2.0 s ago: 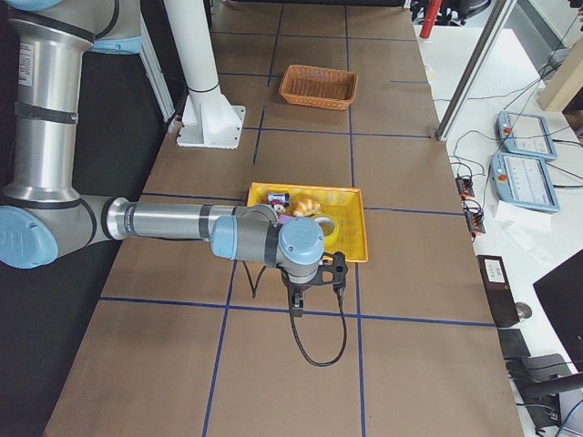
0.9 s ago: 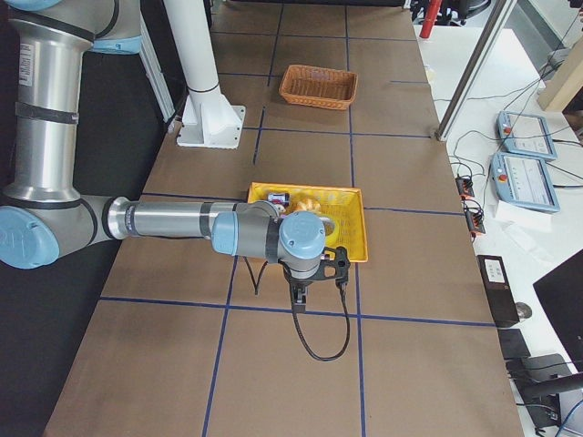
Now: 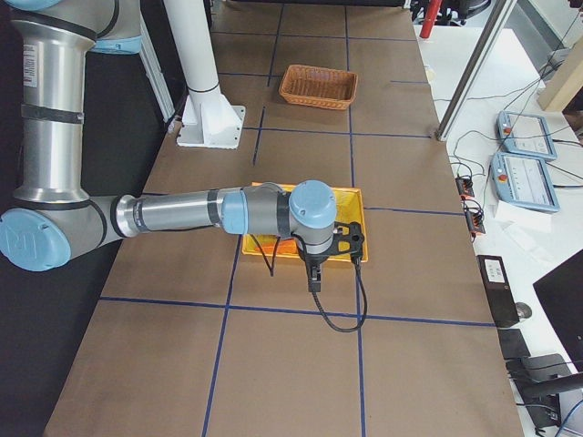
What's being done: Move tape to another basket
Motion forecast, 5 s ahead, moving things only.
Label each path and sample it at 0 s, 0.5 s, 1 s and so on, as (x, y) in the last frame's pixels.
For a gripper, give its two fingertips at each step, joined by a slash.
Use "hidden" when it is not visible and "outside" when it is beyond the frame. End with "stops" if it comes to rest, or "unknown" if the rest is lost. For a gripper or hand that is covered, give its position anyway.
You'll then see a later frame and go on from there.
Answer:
robot's right gripper: (314, 252)/(314, 285) (344, 213)/(346, 243) (347, 200)/(351, 227) (342, 211)/(346, 236) (335, 216)/(337, 239) (331, 223)/(332, 245) (328, 227)/(329, 249) (324, 229)/(325, 250) (323, 232)/(323, 253) (323, 237)/(323, 248) (324, 237)/(324, 242)

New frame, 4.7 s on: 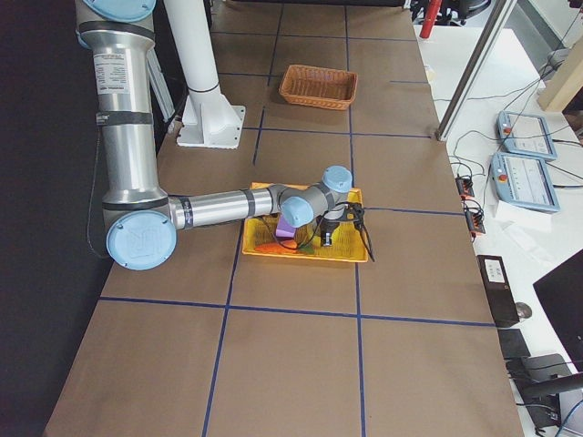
yellow tape roll: (323, 231) (329, 217) (333, 198) (332, 168) (330, 138) (319, 108) (307, 79) (294, 67) (280, 55) (274, 49) (273, 48)
robot's left gripper: outside outside outside outside (329, 7)/(328, 9) (329, 22)/(330, 20) (327, 31)/(330, 25) (317, 38)/(324, 24) (304, 39)/(312, 21) (292, 41)/(301, 23) (284, 44)/(295, 26)
robot's right gripper: (323, 240)/(323, 245) (326, 232)/(326, 236) (334, 206)/(335, 211) (336, 168)/(336, 173) (327, 138)/(326, 143) (317, 110)/(316, 114) (306, 90)/(305, 95) (294, 72)/(293, 76) (277, 64)/(276, 69) (272, 60)/(272, 65) (273, 60)/(272, 65)

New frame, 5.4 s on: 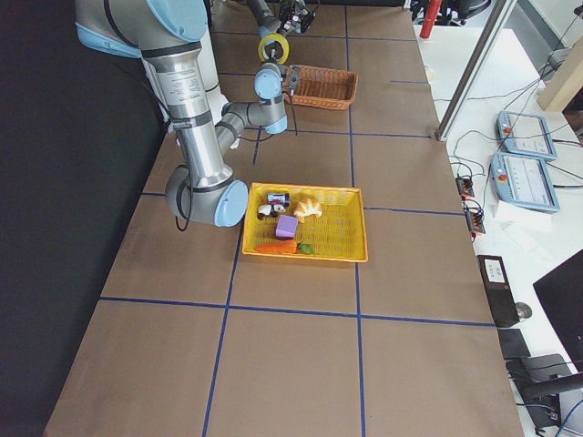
yellow tape roll: (273, 48) (274, 49) (274, 49) (273, 49) (273, 48) (278, 46) (289, 43) (298, 49) (304, 63) (310, 77) (315, 84)
robot's left gripper: (280, 46)/(291, 28) (277, 48)/(289, 30) (275, 49)/(287, 31) (276, 48)/(284, 36) (279, 45)/(281, 41) (277, 41)/(279, 37) (291, 33)/(293, 30) (304, 50)/(305, 47) (310, 65)/(311, 64) (311, 82)/(310, 84) (316, 86)/(315, 88)
robot's right gripper: (273, 61)/(272, 65) (273, 60)/(272, 65) (273, 61)/(272, 65) (272, 60)/(272, 65) (273, 54)/(270, 73) (273, 53)/(269, 76) (279, 56)/(276, 79) (311, 70)/(307, 95) (336, 97)/(335, 120) (344, 127)/(347, 148) (341, 153)/(347, 174)

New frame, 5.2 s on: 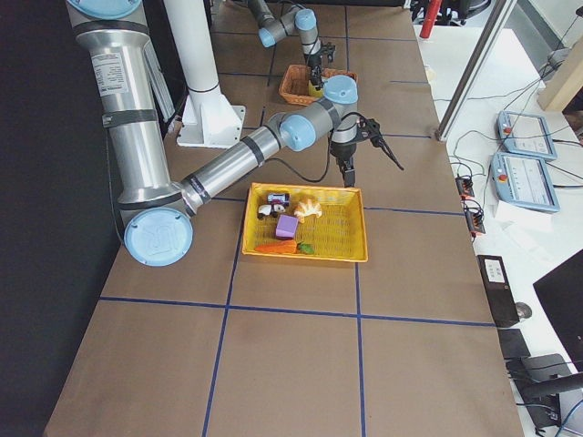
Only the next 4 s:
robot's left gripper: (320, 86)/(318, 90) (324, 74)/(320, 85) (336, 44)/(330, 54) (338, 13)/(333, 21) outside/(332, 5) outside/(328, 2) stops
robot's right gripper: (340, 164)/(348, 185) (340, 181)/(349, 203) (337, 218)/(349, 244) (318, 265)/(325, 297) (314, 275)/(319, 308) (317, 273)/(320, 306) stops

